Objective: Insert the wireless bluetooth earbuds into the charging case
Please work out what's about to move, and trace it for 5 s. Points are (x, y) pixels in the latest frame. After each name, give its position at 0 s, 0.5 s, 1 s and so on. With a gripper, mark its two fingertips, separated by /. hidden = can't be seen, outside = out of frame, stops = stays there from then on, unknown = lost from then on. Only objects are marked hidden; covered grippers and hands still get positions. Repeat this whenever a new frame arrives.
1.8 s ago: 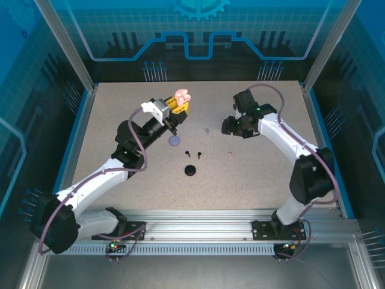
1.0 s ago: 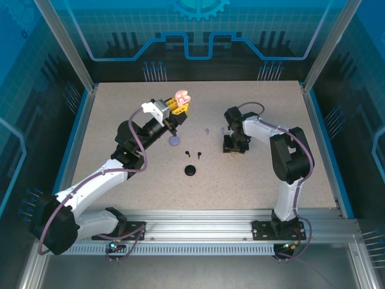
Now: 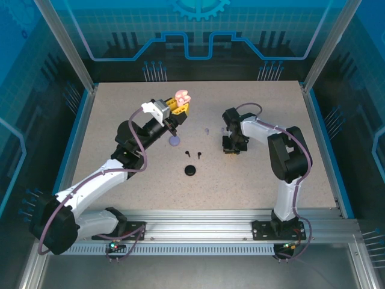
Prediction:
pink earbud: (232, 155) (223, 132) (220, 87) (208, 79) (198, 86) (193, 88) (191, 89) (190, 91) (189, 93) (187, 95) (190, 96)
robot's right gripper: (229, 153)/(231, 153) (223, 128)/(224, 129) (222, 77)/(224, 77) (208, 72)/(209, 72) (201, 81)/(202, 81) (194, 82)/(195, 82) (192, 82)/(193, 82) (191, 86)/(192, 86) (191, 88)/(192, 88) (188, 90)/(196, 89) (198, 76)/(209, 77)

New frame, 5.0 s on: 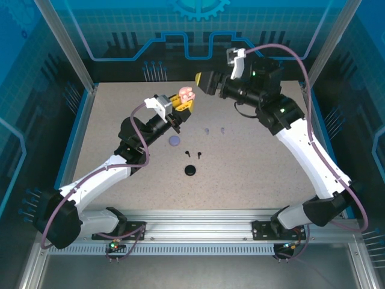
pink charging case: (186, 95) (196, 103) (203, 109) (208, 112) (233, 126) (256, 139) hidden hidden (257, 146) (257, 146) hidden
pink earbud: (190, 96) (200, 104) hidden hidden hidden hidden hidden hidden hidden hidden hidden
robot's left gripper: (188, 97)/(191, 100) (197, 105)/(200, 109) (203, 108)/(206, 112) (206, 111)/(209, 114) (238, 134)/(241, 136) (257, 142)/(260, 142) (256, 147)/(259, 146) (250, 147)/(261, 145) (228, 139)/(245, 138) (200, 120)/(221, 121) (157, 120)/(177, 115)
robot's right gripper: (198, 77)/(208, 78) (197, 79)/(198, 80) (195, 95)/(195, 95) (227, 94)/(237, 98) (260, 124)/(271, 132) (276, 127)/(285, 137) (275, 128)/(284, 138) (271, 128)/(281, 140) (266, 120)/(279, 132) (239, 122)/(254, 130) (210, 143)/(230, 151)

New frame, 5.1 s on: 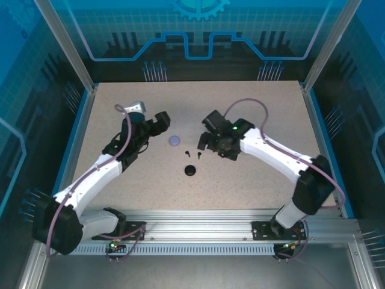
black charging case: (190, 170) (190, 170) (190, 170) (190, 170) (191, 169) (198, 160) (204, 151) (212, 134) (204, 128) (199, 126) (195, 125)
robot's left gripper: (146, 122)/(165, 115) (132, 128)/(146, 115) (135, 130)/(150, 119) (137, 131)/(151, 119) (137, 131)/(151, 119) (139, 129)/(153, 118) (152, 130)/(164, 122) (173, 131)/(183, 127) (184, 136)/(193, 134) (189, 136)/(195, 135) (188, 130)/(195, 128)
robot's right gripper: (205, 146)/(226, 153) (183, 160)/(202, 164) (182, 166)/(198, 169) (183, 168)/(197, 170) (183, 169)/(196, 171) (186, 169)/(195, 171) (201, 147)/(209, 151) (210, 129)/(216, 136) (202, 123)/(207, 131) (195, 120)/(200, 129) (192, 122)/(197, 130)

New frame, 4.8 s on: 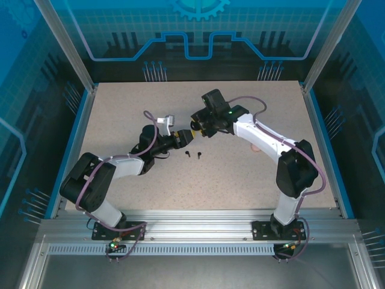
black charging case: (196, 125) (194, 125) (193, 125) (193, 124) (194, 121) (199, 117) (200, 119) (199, 119) (199, 119) stops
robot's left gripper: (188, 134)/(194, 133) (188, 127)/(194, 125) (191, 125)/(194, 124) (192, 124)/(194, 123) (193, 125)/(194, 124) (198, 117)/(199, 117) (200, 119)/(201, 120) stops
robot's right gripper: (194, 120)/(199, 129) (191, 121)/(195, 129) (190, 120)/(195, 128) (192, 120)/(196, 128) (202, 109)/(209, 125) (218, 120)/(229, 126) (208, 121)/(218, 123) (204, 119)/(212, 120) (212, 121)/(219, 124) (212, 110)/(223, 121) (198, 109)/(205, 122)

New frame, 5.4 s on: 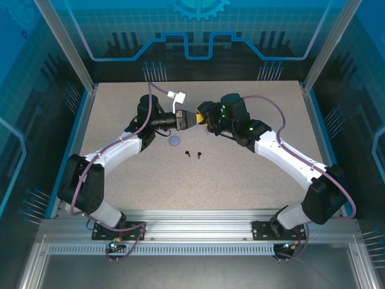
robot's right gripper: (199, 109)/(202, 118) (199, 109)/(203, 117) (199, 109)/(203, 117) (200, 105)/(206, 120) (217, 106)/(227, 114) (208, 116)/(217, 118) (211, 116)/(219, 119) (215, 120)/(222, 123) (210, 122)/(215, 123) (209, 120)/(211, 120) (210, 118)/(210, 118)

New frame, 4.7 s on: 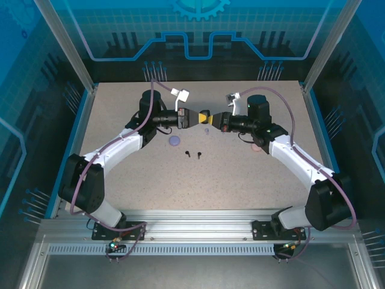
black charging case: (205, 117) (208, 113) (210, 117) (206, 122) (205, 121) (205, 121) (198, 112) (185, 106) (164, 96) (156, 92) (154, 92)
robot's left gripper: (204, 118)/(205, 118) (202, 115)/(207, 117) (198, 110)/(205, 114) (199, 123)/(204, 124) (203, 125)/(206, 126) (204, 126)/(205, 126) (199, 118)/(200, 119) (186, 109)/(188, 110) (164, 100)/(167, 101) (156, 95)/(160, 96) (156, 97)/(159, 97)
robot's right gripper: (209, 119)/(209, 119) (213, 115)/(213, 115) (216, 117)/(216, 117) (211, 122)/(211, 122) (209, 121)/(209, 121) (209, 121)/(209, 121) (214, 117)/(222, 115) (203, 134)/(213, 133) (188, 147)/(198, 146) (183, 152)/(191, 149) (184, 155)/(191, 153)

